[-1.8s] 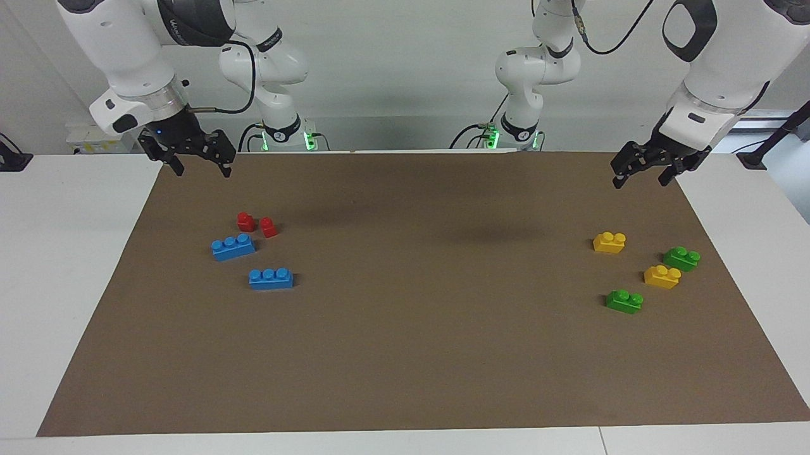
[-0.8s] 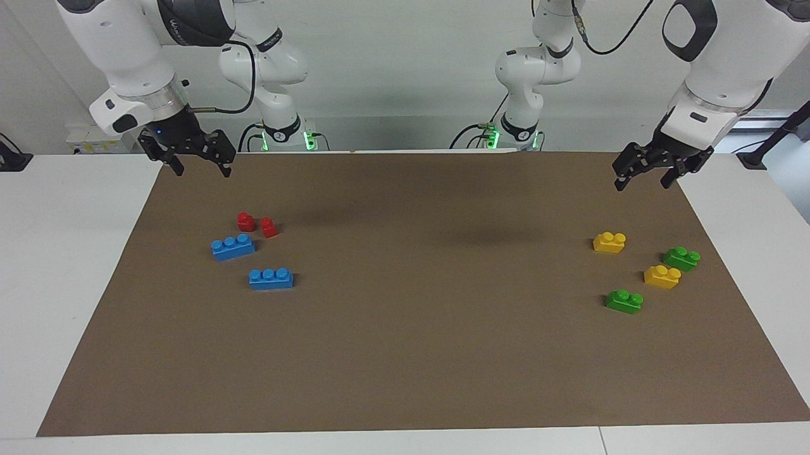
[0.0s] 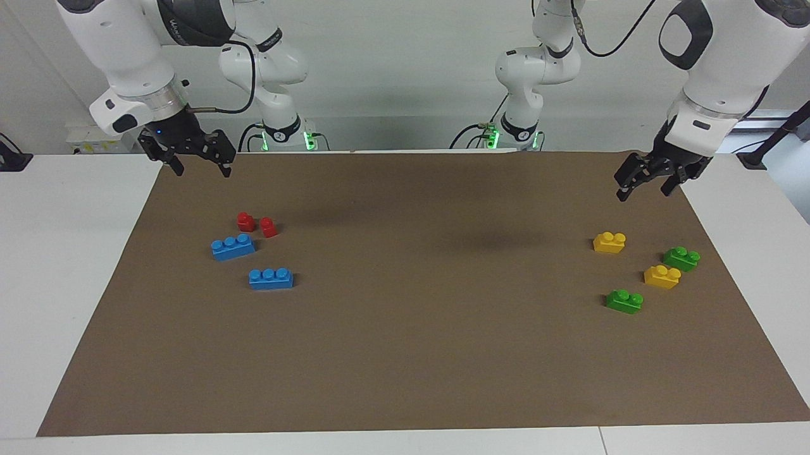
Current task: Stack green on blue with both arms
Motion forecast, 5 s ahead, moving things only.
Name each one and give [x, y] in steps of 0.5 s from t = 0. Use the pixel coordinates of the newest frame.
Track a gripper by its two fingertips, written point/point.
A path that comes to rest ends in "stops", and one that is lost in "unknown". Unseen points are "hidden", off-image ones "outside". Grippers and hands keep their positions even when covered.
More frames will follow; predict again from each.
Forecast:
blue three-stud brick: [271, 278] [271, 278] [271, 278] [271, 278] [271, 278] [271, 278] [271, 278] [271, 278] [271, 278] [273, 275] [334, 268]
green two-stud brick: [624, 301] [624, 301] [624, 301] [624, 301] [624, 301] [624, 301] [624, 301] [623, 302] [623, 303] [622, 295] [600, 273]
robot's left gripper: [625, 197]/[666, 192] [628, 222]/[663, 212] [639, 265]/[664, 247] [645, 300]/[650, 271] [648, 315]/[647, 285] [639, 320]/[637, 290] [633, 320]/[629, 290] [632, 317]/[629, 296] [631, 313]/[630, 302] [631, 307]/[630, 296] [611, 283]/[612, 271]
robot's right gripper: [182, 172]/[226, 173] [182, 172]/[226, 174] [182, 172]/[226, 173] [181, 175]/[214, 189] [196, 212]/[195, 242] [227, 243]/[223, 275] [254, 255]/[254, 287] [259, 259]/[259, 291] [262, 261]/[261, 290] [262, 274]/[262, 285] [320, 267]/[321, 278]

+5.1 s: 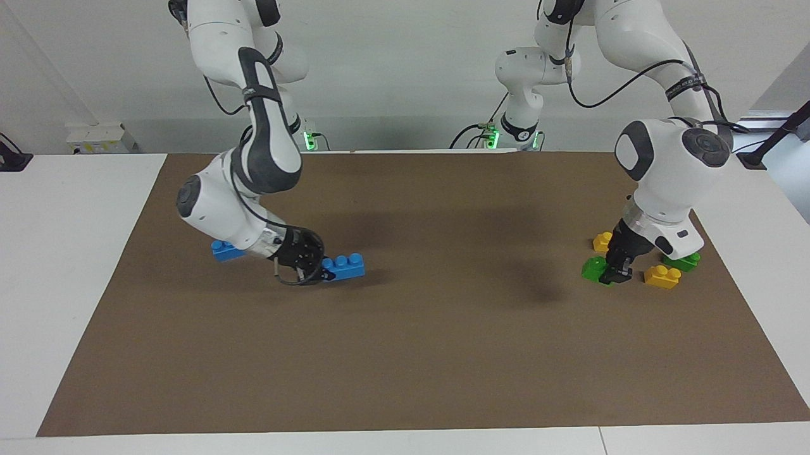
blue three-stud brick: [343, 267] [408, 259] [429, 263] stops
green two-stud brick: [597, 270] [565, 255] [514, 246] [469, 240] [453, 242] [444, 252] [439, 254] stops
robot's left gripper: [606, 281]/[606, 270] [572, 265]/[573, 253] [522, 257]/[522, 245] [477, 250]/[476, 239] [461, 252]/[458, 241] [452, 261]/[449, 251] [448, 261]/[444, 251] [448, 262]/[444, 252] [445, 261]/[441, 251] [441, 262]/[438, 253] [452, 269]/[445, 249]
robot's right gripper: [332, 266]/[333, 277] [398, 258]/[400, 269] [418, 262]/[420, 272] [418, 262]/[420, 272] [418, 262]/[420, 272] [418, 262]/[420, 272] [418, 262]/[420, 272] [418, 262]/[419, 272] [418, 262]/[419, 272] [417, 262]/[418, 272] [407, 260]/[409, 281]

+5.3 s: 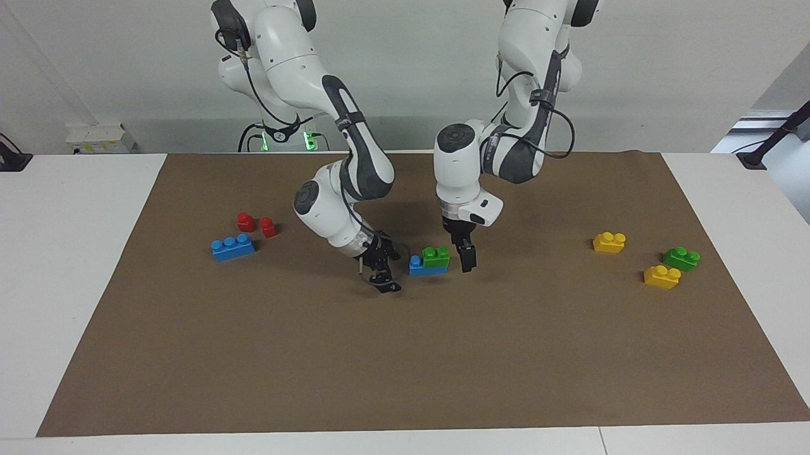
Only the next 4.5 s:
robot's left gripper: [468, 271]/[457, 245] [508, 262]/[497, 235] [552, 267]/[550, 237] [607, 271]/[620, 244] [622, 254]/[656, 240] [618, 207]/[656, 199] stops
robot's right gripper: [397, 260]/[398, 289] [334, 267]/[336, 297] [259, 246]/[275, 270] [198, 204]/[227, 216] [177, 166]/[218, 172] [177, 168]/[220, 173] stops

